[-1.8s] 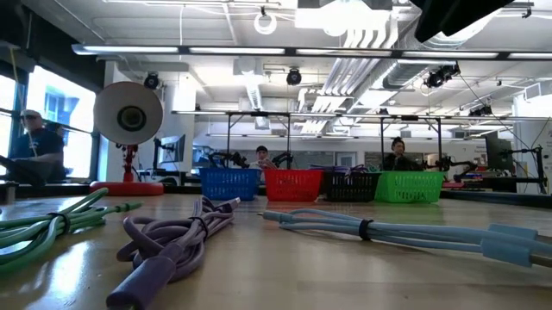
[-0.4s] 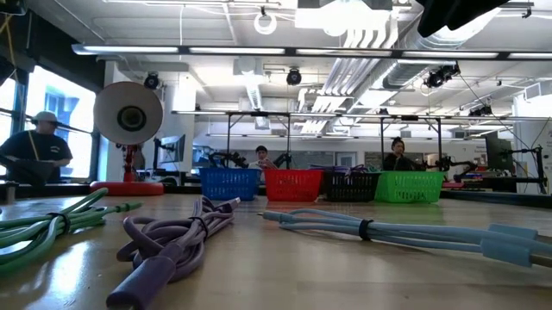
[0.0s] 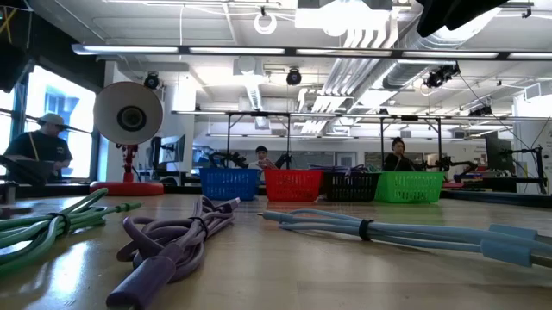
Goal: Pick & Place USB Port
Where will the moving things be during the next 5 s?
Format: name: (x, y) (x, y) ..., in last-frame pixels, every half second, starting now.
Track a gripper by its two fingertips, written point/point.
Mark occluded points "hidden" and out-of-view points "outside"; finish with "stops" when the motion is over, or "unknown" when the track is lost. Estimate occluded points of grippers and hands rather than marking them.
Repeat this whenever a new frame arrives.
pink USB cable: hidden (151, 11) (150, 2) hidden hidden hidden hidden hidden hidden (239, 1) (249, 2)
robot's left gripper: outside (168, 3)/(168, 3) outside outside outside outside outside outside outside outside outside
robot's right gripper: (446, 30)/(422, 35) outside outside outside outside outside outside outside outside outside outside

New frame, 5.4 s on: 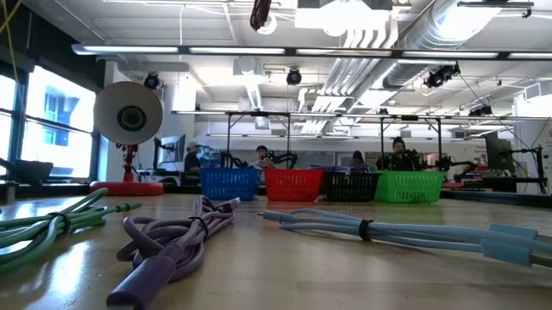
pink USB cable: (261, 4) (284, 18) (291, 52) (294, 91) (296, 126) (296, 147) (295, 154) (294, 162) (292, 169) stops
robot's left gripper: outside outside outside outside outside outside outside outside (235, 7)/(235, 0) (202, 24)/(181, 18) (210, 71)/(181, 72)
robot's right gripper: outside outside (293, 67)/(293, 67) (288, 105)/(288, 105) (295, 119)/(295, 119) (295, 149)/(295, 149) (298, 157)/(298, 157) (296, 157)/(301, 159) (290, 99)/(291, 104) (319, 53)/(308, 65) (352, 12)/(332, 34)

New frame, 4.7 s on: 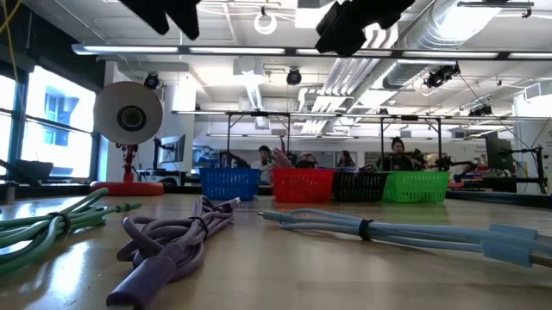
purple USB cable: (172, 246) (172, 246) (172, 246) (172, 246) (172, 246) (172, 246) (194, 245) (238, 178) (273, 37) hidden hidden
robot's left gripper: (199, 38)/(174, 33) (216, 75)/(180, 81) (214, 87)/(168, 99) (220, 133)/(171, 149) (219, 142)/(165, 160) (234, 193)/(185, 207) (216, 219)/(194, 225) (245, 183)/(244, 184) (269, 29)/(269, 29) outside outside
robot's right gripper: (331, 35)/(316, 50) outside/(354, 19) outside outside outside outside outside outside outside outside outside

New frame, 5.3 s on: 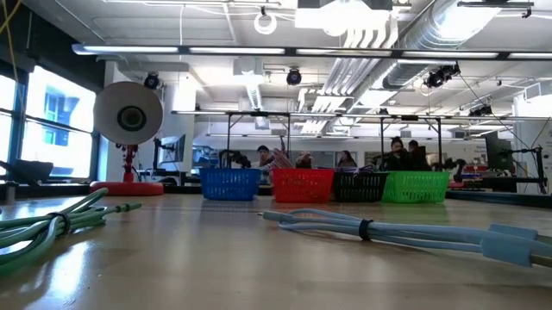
purple USB cable: hidden (260, 1) (269, 4) (296, 37) (327, 77) (341, 122) (334, 149) (336, 146) (343, 153) (348, 169) (356, 177)
robot's left gripper: outside outside outside (263, 9)/outside (251, 35)/(254, 32) (245, 46)/(248, 43) (240, 55)/(241, 53) (240, 56)/(241, 53) (240, 56)/(241, 53) (238, 60)/(238, 57) (237, 60)/(238, 58)
robot's right gripper: outside outside outside (310, 2)/(311, 2) (350, 58)/(351, 58) (332, 126)/(333, 126) (321, 152)/(322, 152) (317, 126)/(318, 127) (328, 144)/(328, 144) (336, 166)/(338, 166) (321, 152)/(329, 156)

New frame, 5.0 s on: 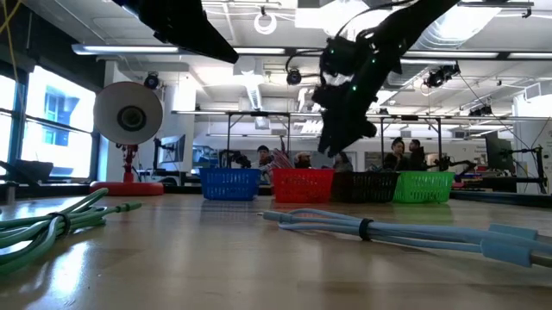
green USB cable: (47, 227) (47, 227) (47, 227) (47, 227) (47, 227) (80, 201) (160, 137) (240, 72) (293, 28) (306, 15) (319, 3)
robot's left gripper: (237, 60)/(238, 58) (176, 105)/(147, 109) (109, 48)/(31, 44) (83, 103)/outside (79, 153)/outside (120, 197)/(26, 231) (169, 202)/(165, 204) (240, 131)/(240, 131) outside outside outside
robot's right gripper: (321, 152)/(329, 156) (306, 101)/(306, 115) (313, 56)/(304, 80) outside/(338, 32) outside outside outside outside outside outside outside

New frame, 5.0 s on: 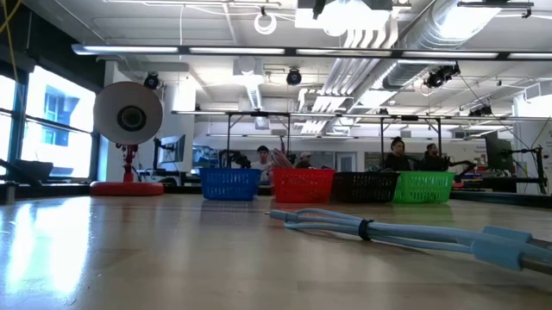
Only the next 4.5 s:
green USB cable: (319, 3) hidden (314, 3) (315, 3) (316, 3) (329, 7) (404, 46) (421, 90) (404, 131) (410, 167)
robot's left gripper: outside outside outside outside outside outside (272, 0)/(276, 4) (203, 44)/(203, 58) (200, 39)/(201, 56) (196, 47)/(196, 62)
robot's right gripper: outside outside outside outside outside outside outside (412, 70)/(412, 70) (389, 117)/(389, 117) (391, 163)/(391, 163)

